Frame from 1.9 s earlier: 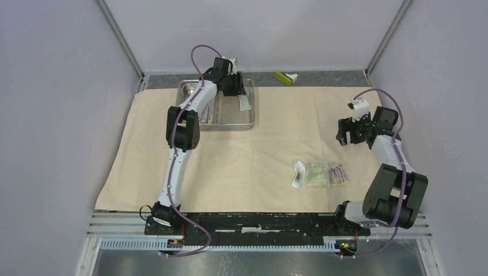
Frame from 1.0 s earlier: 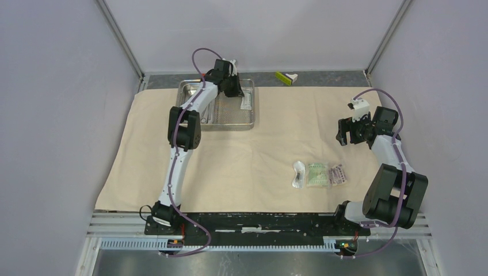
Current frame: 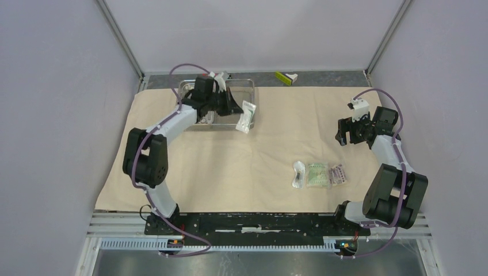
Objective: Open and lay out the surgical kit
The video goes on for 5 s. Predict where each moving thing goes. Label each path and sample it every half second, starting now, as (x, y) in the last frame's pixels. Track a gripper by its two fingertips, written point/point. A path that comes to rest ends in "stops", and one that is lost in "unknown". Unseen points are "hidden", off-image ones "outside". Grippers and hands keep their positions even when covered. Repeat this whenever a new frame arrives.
white sealed packet: (246, 117) (273, 151) (283, 167) (284, 172) stops
robot's left gripper: (243, 111)/(243, 111) (272, 150)/(272, 150) (283, 161)/(283, 161) (280, 167)/(281, 166) (280, 170)/(283, 169) (281, 173)/(284, 171) (276, 174)/(286, 169) (268, 145)/(281, 144) (216, 103)/(236, 103) (191, 96)/(210, 96) (190, 102)/(200, 103)
robot's right gripper: (336, 137)/(352, 131) (337, 136)/(354, 131) (337, 136)/(354, 131) (337, 137)/(354, 131) (337, 137)/(354, 131) (337, 137)/(354, 131) (337, 136)/(353, 130) (327, 122)/(344, 112) (308, 115)/(324, 101) (303, 118)/(319, 103) (303, 127)/(317, 113)

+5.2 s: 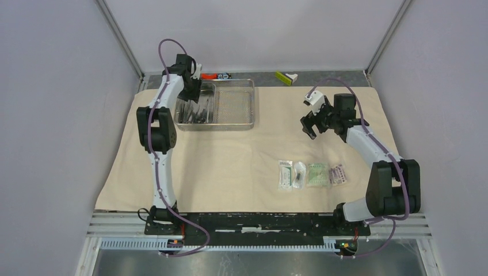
long metal tweezers: (188, 109) (188, 109) (188, 109) (188, 110) (194, 113) (211, 118) (224, 123) (232, 128) (240, 133) (242, 134) (244, 134)
robot's left gripper: (188, 101)/(197, 102) (189, 106)/(195, 107) (189, 107)/(192, 107) (191, 109)/(191, 109) (189, 95)/(189, 95) (207, 96)/(207, 96) (239, 119)/(239, 119) (246, 125)/(246, 125) (247, 124)/(247, 124) (247, 125)/(247, 125) (249, 129)/(250, 131)
robot's right gripper: (303, 129)/(316, 115) (303, 130)/(316, 116) (303, 130)/(316, 115) (303, 128)/(317, 113) (302, 128)/(315, 113) (289, 120)/(300, 105) (260, 116)/(269, 103) (252, 119)/(256, 113) (249, 121)/(251, 118) (248, 121)/(249, 120) (249, 123)/(249, 123)

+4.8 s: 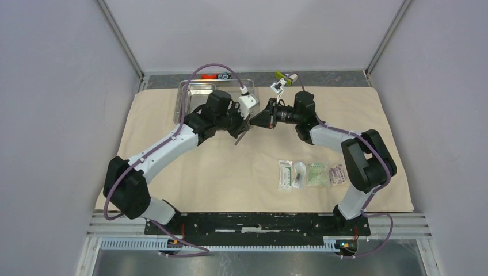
long metal tweezers: (243, 134) (247, 134) (250, 142) (249, 143) (251, 145) (252, 146) (254, 149) (256, 155) (259, 161) (263, 163) (262, 164)
robot's left gripper: (249, 128)/(249, 128) (243, 126)/(251, 140) (246, 129)/(250, 143) (253, 140)/(254, 148) (255, 143)/(255, 148) (255, 146)/(255, 146) (263, 148)/(263, 148) (261, 155)/(261, 155) (263, 155)/(263, 155) (264, 160)/(264, 160) (262, 165)/(263, 165)
robot's right gripper: (248, 122)/(248, 122) (253, 124)/(253, 124) (256, 133)/(256, 133) (257, 133)/(257, 133) (257, 134)/(257, 134) (257, 135)/(257, 134) (270, 131)/(274, 119) (283, 118)/(290, 104) (300, 118)/(313, 106) (308, 128)/(323, 115) (308, 129)/(323, 116)

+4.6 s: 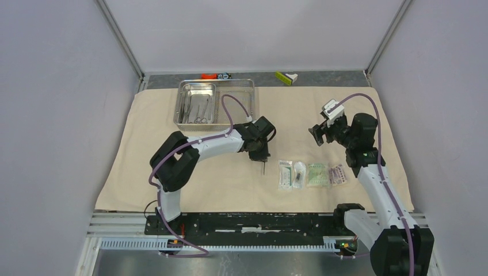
long metal tweezers: (264, 162) (262, 164) (261, 167) (262, 169) (262, 171) stops
robot's left gripper: (266, 160)/(266, 160) (263, 165)/(263, 165) (262, 166)/(263, 166) (263, 168)/(264, 168) stops

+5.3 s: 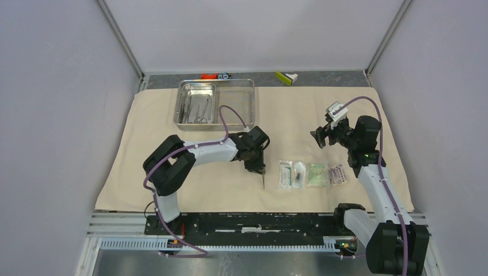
robot's left gripper: (262, 172)/(264, 172) (260, 172)/(267, 171) (258, 150)/(267, 151) (209, 107)/(229, 105) (187, 94)/(211, 94) (180, 91)/(202, 94) (196, 92)/(206, 94) (198, 100)/(208, 102) (188, 109)/(197, 110) (185, 103)/(194, 104) (185, 104)/(192, 106)
robot's right gripper: (311, 132)/(325, 119) (310, 132)/(325, 119) (310, 131)/(324, 119) (309, 127)/(322, 113) (306, 129)/(319, 115) (306, 128)/(319, 113) (306, 132)/(318, 116) (305, 135)/(317, 121) stops

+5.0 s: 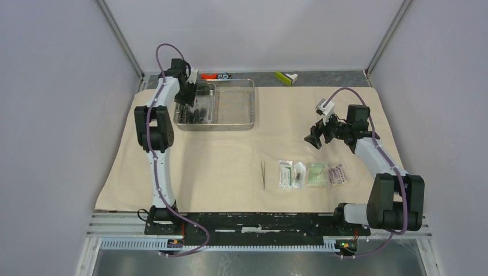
short metal tweezers: (191, 112) (191, 112) (188, 111) (188, 103) (213, 115) (239, 131) (249, 132) (253, 132) (252, 152) (248, 171) (246, 172)
robot's left gripper: (185, 105)/(192, 106) (187, 107)/(190, 108) (188, 106)/(188, 106) (191, 94)/(191, 94) (216, 106)/(216, 106) (248, 123)/(248, 123) (257, 125)/(257, 125) (259, 127)/(259, 127) (257, 142)/(257, 142) (250, 162)/(250, 162) (247, 159)/(247, 159)
robot's right gripper: (305, 138)/(315, 124) (305, 138)/(315, 124) (305, 138)/(316, 124) (304, 138)/(315, 124) (292, 136)/(301, 120) (268, 126)/(276, 113) (264, 125)/(268, 118) (262, 125)/(265, 120) (274, 124)/(278, 118) (293, 132)/(299, 122) (296, 137)/(303, 126)

